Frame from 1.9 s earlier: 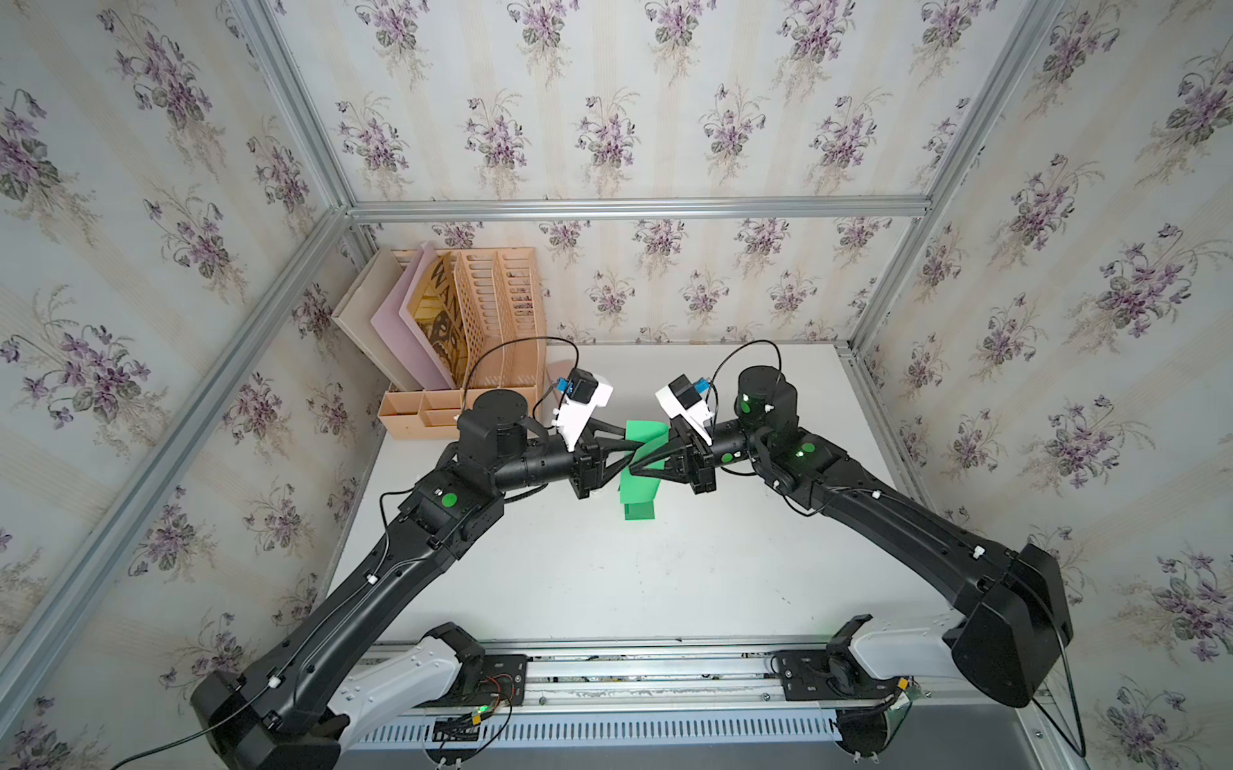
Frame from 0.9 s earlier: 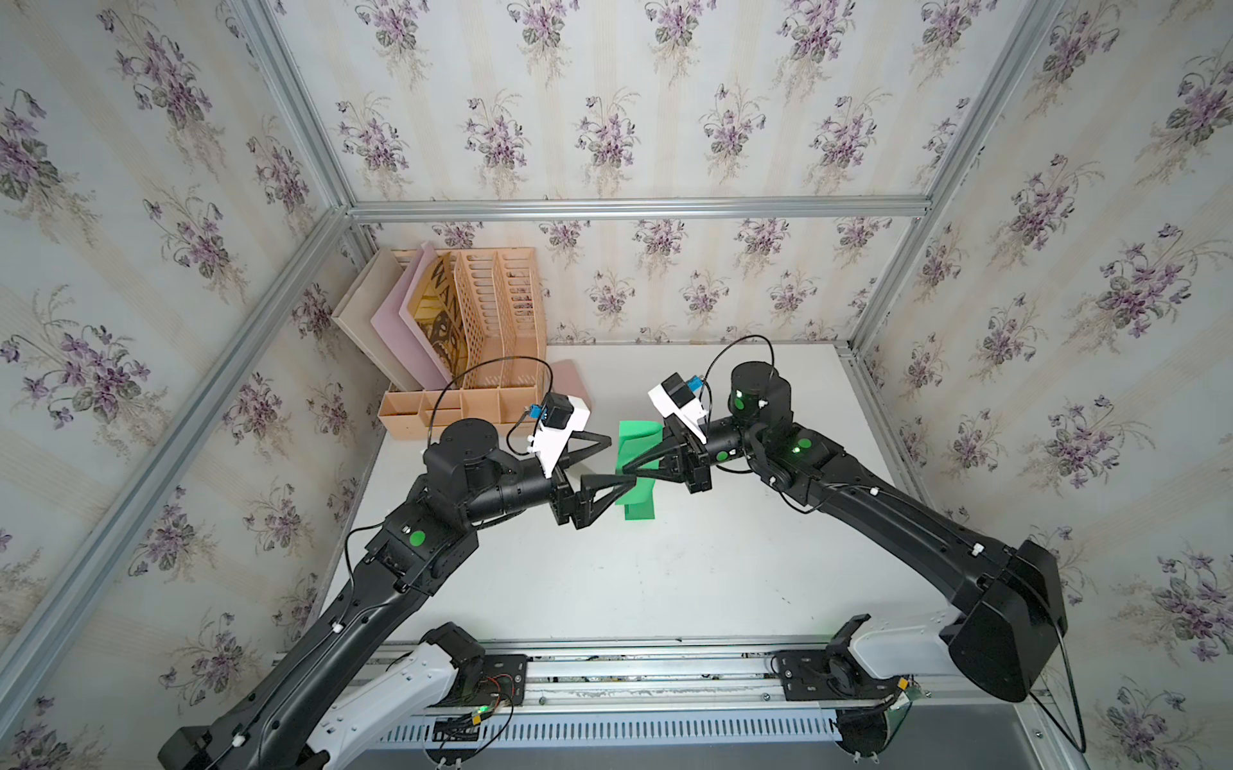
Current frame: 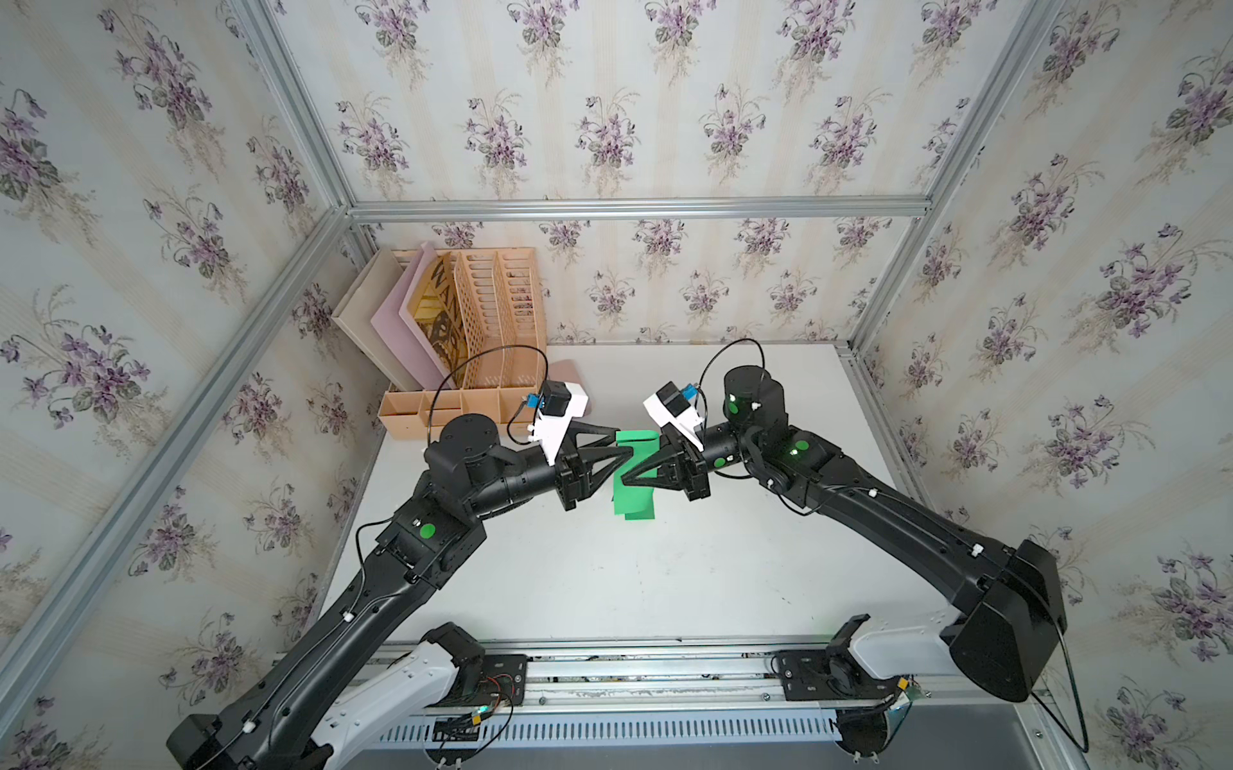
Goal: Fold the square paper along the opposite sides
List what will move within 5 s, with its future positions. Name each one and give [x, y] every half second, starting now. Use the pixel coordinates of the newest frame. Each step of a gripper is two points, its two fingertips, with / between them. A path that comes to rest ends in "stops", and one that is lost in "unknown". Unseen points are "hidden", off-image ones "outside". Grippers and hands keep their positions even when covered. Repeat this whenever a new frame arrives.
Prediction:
robot's left gripper: [621, 434]/[632, 451] [624, 438]/[631, 450] [627, 443]/[630, 448] [628, 447]/[628, 447] [625, 443]/[631, 452] [626, 441]/[633, 454] [630, 444]/[634, 452] [630, 448]/[631, 449] [627, 452]/[628, 453] stops

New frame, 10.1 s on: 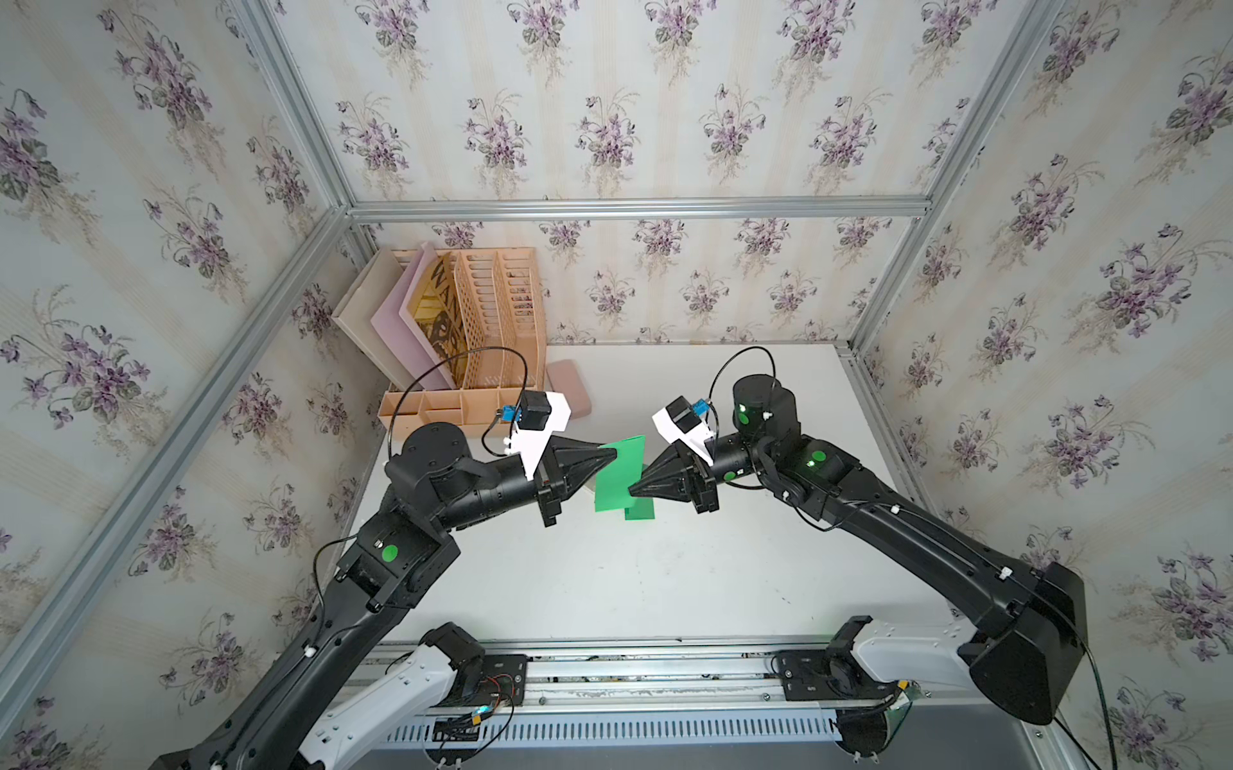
robot's right gripper: [631, 490]/[630, 488] [630, 492]/[630, 490] [631, 495]/[630, 493] [632, 499]/[632, 498] [633, 500]/[632, 498] [636, 502]/[636, 501] [637, 496]/[628, 467] [626, 460]/[626, 460] [631, 464]/[629, 459] [633, 477]/[629, 464] [634, 495]/[630, 485]

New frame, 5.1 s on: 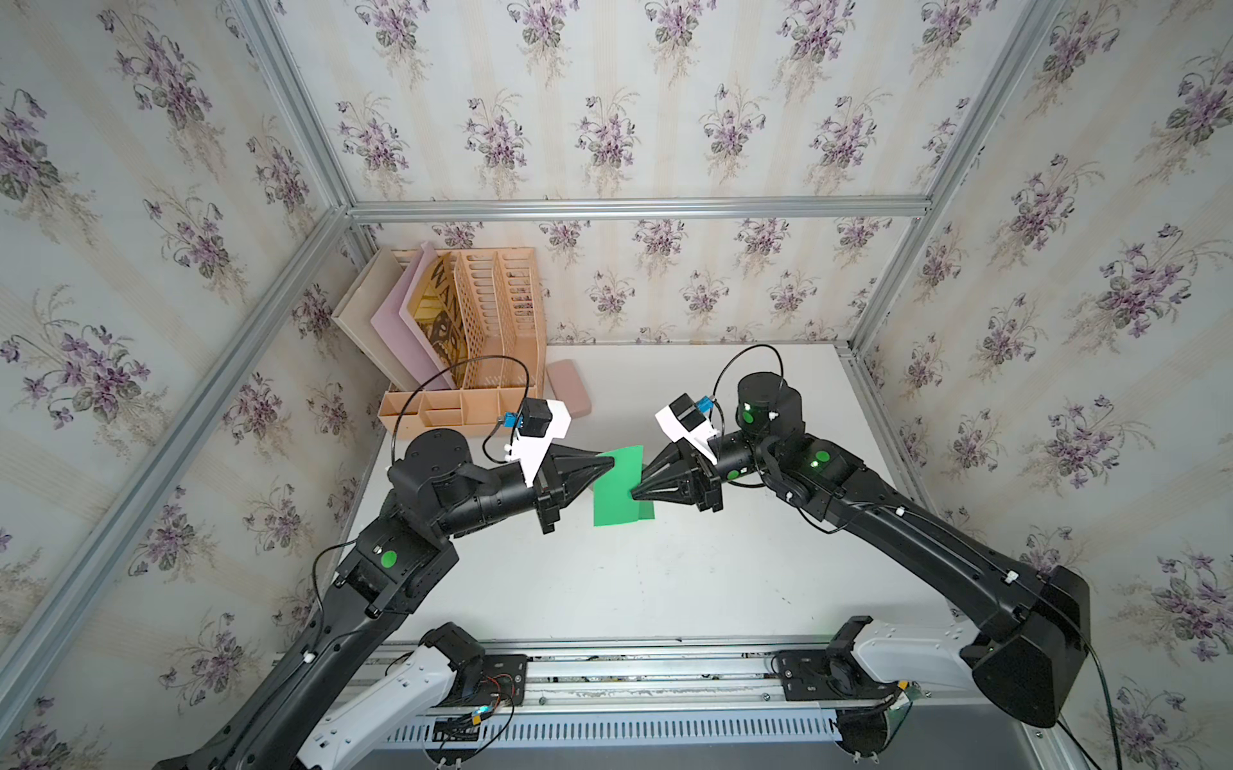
green paper: [616, 485] [620, 477] [639, 478] [664, 483] [684, 490] stops
robot's left gripper: [613, 460]/[614, 460] [617, 456]/[617, 457] [638, 453]/[639, 453] [683, 454]/[683, 454] [682, 469]/[683, 469] [677, 474]/[677, 474] [671, 470]/[679, 470] [661, 471]/[681, 470] [658, 422]/[686, 425] [491, 413]/[547, 418] [467, 463]/[514, 466]
robot's right gripper: [633, 493]/[630, 487] [633, 495]/[628, 467] [669, 499]/[686, 469] [681, 521]/[704, 497] [684, 527]/[710, 508] [682, 526]/[709, 508] [682, 528]/[709, 510] [683, 529]/[709, 511] [679, 521]/[711, 500] [726, 442]/[773, 436] [785, 454]/[834, 458]

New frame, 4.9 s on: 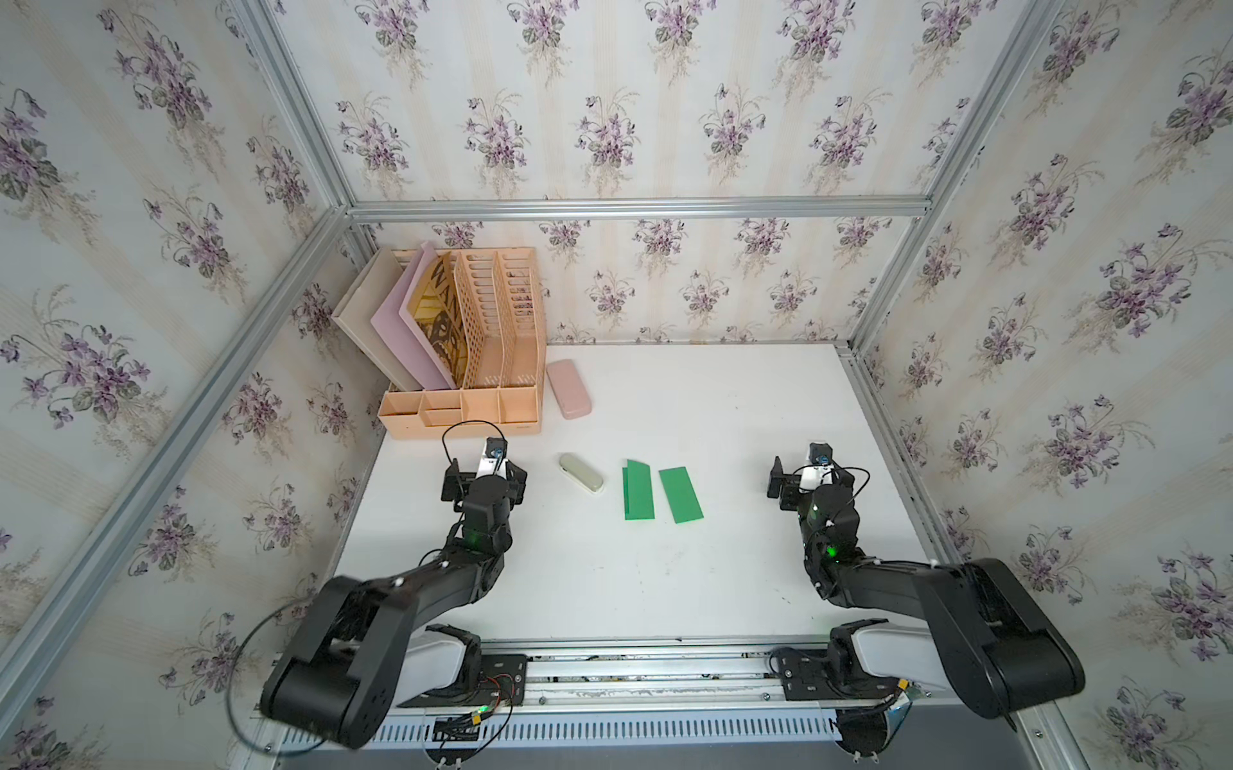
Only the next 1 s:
robot's left gripper: [459, 461]/[508, 462] [468, 436]/[515, 439] [476, 442]/[521, 447]

